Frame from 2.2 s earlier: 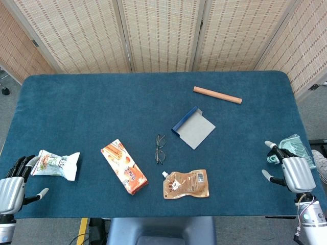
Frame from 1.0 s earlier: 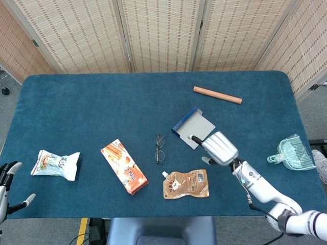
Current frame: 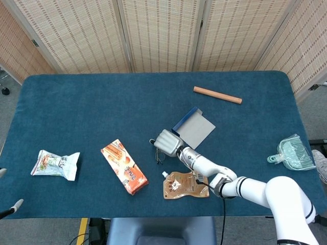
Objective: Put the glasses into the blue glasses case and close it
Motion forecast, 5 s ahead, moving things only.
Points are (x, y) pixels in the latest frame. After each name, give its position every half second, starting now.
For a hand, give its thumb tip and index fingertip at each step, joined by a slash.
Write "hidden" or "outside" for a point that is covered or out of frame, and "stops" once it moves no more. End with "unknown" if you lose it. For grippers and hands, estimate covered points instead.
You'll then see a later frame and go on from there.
thin-framed glasses: (160, 149) (159, 149) (163, 149) (181, 139) (192, 131) (191, 130) (191, 130) (190, 129) (189, 129) (185, 132) (186, 132)
left robot hand: (22, 200)/(6, 170) (22, 200)/(6, 170) (22, 200)/(6, 171) (25, 200)/(9, 170) (27, 200)/(12, 170) (27, 199)/(12, 170) (29, 199)/(15, 169) (28, 199)/(14, 170) (26, 201)/(11, 171) (24, 202)/(9, 172) (23, 203)/(8, 173)
right robot hand: (159, 151)/(151, 141) (156, 152)/(150, 145) (161, 150)/(156, 145) (180, 141)/(175, 135) (193, 134)/(188, 125) (193, 132)/(185, 118) (192, 132)/(181, 112) (188, 131)/(175, 110) (185, 129)/(173, 107) (181, 135)/(167, 114) (168, 140)/(153, 121)

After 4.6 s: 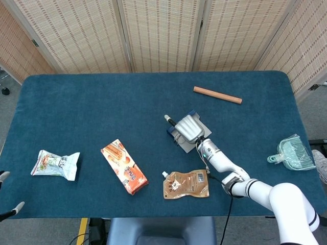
thin-framed glasses: (184, 133) (186, 131) (185, 129) (187, 129) (188, 128) (187, 126) stops
left robot hand: (24, 202)/(9, 173) (23, 203)/(8, 173) (23, 203)/(8, 173) (24, 203)/(9, 173) (25, 202)/(11, 172) (24, 203)/(10, 173) (23, 204)/(8, 174) (26, 202)/(12, 173) (31, 200)/(18, 170) stops
right robot hand: (180, 137)/(166, 116) (166, 141)/(150, 122) (171, 140)/(156, 122) (177, 137)/(163, 117) (185, 135)/(173, 114) (179, 134)/(168, 112) (174, 132)/(163, 110) (188, 139)/(176, 116) (202, 145)/(191, 123) (198, 146)/(188, 125) (191, 152)/(180, 132)

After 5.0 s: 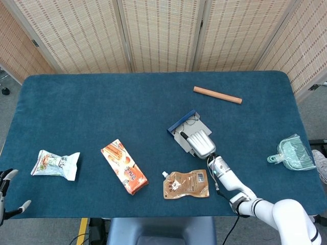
thin-framed glasses: (185, 125) (185, 124) (185, 123) (185, 121) (185, 120) (184, 121) (185, 122) (190, 128) (193, 137) (189, 135) hidden
blue folding glasses case: (189, 131) (189, 130) (189, 130) (188, 128) (186, 124) (185, 122) (187, 124) (191, 132) (194, 139) (189, 135) (184, 131)
right robot hand: (191, 152)/(180, 132) (189, 152)/(179, 133) (188, 151)/(178, 132) (186, 147)/(175, 129) (186, 139)/(177, 122) (188, 134)/(182, 120) (192, 136)/(187, 123) (199, 145)/(193, 133) (202, 151)/(195, 140) (194, 144)/(188, 134) (186, 138)/(178, 124)

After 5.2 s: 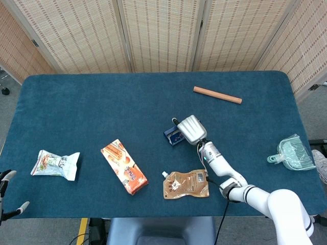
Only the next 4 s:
left robot hand: (29, 202)/(16, 171) (27, 204)/(14, 173) (27, 204)/(14, 173) (27, 203)/(14, 173) (28, 203)/(15, 173) (27, 204)/(14, 173) (28, 203)/(15, 173) (31, 200)/(19, 170) (40, 193)/(29, 163)
right robot hand: (184, 137)/(173, 119) (180, 134)/(171, 112) (180, 132)/(169, 110) (186, 134)/(172, 110) (192, 138)/(178, 117) (189, 135)/(178, 118) (190, 137)/(181, 121) (200, 135)/(187, 110) (238, 139)/(235, 112)

